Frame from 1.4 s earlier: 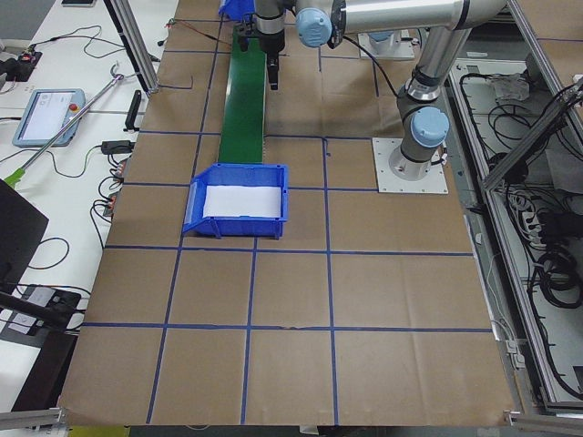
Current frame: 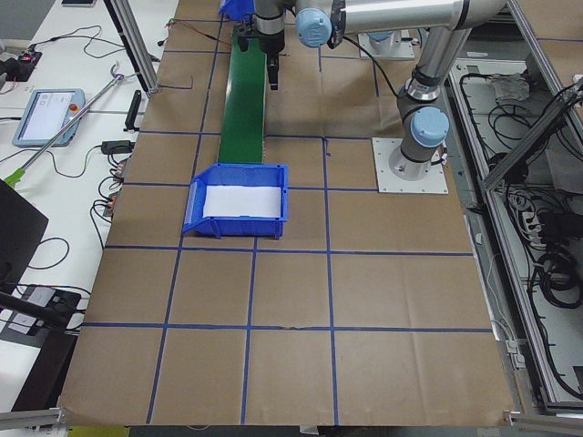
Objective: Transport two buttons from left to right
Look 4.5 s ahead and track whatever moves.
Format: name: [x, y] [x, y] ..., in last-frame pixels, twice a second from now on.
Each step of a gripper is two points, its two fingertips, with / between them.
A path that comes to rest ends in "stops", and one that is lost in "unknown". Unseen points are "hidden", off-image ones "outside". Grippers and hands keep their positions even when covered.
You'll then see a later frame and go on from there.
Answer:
robot's right gripper: [251, 2]/outside outside outside outside outside outside stops

